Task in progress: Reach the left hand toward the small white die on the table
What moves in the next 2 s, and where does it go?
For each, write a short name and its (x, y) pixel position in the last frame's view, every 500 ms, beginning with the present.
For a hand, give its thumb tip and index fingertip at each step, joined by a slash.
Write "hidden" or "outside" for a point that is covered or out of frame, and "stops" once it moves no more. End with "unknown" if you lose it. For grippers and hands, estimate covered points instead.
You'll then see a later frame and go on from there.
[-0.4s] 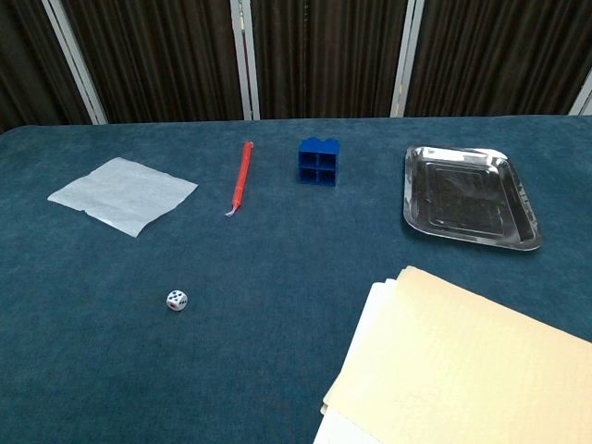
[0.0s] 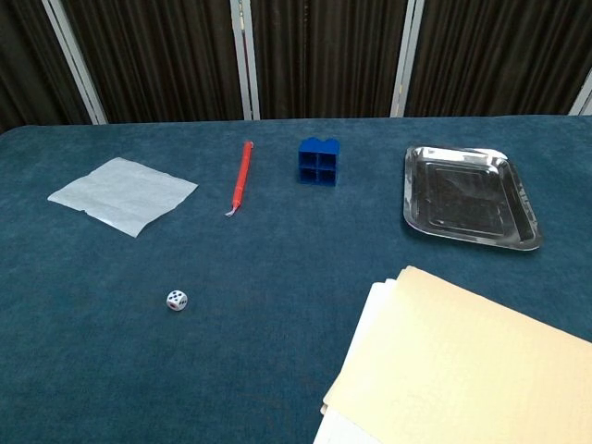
small white die: (177, 301) (177, 301) (177, 301) (170, 300) (161, 300)
black and silver robot hand: outside (94, 310)/(161, 273) (108, 321)/(171, 285) (94, 326)/(157, 291) (62, 325)/(129, 290)

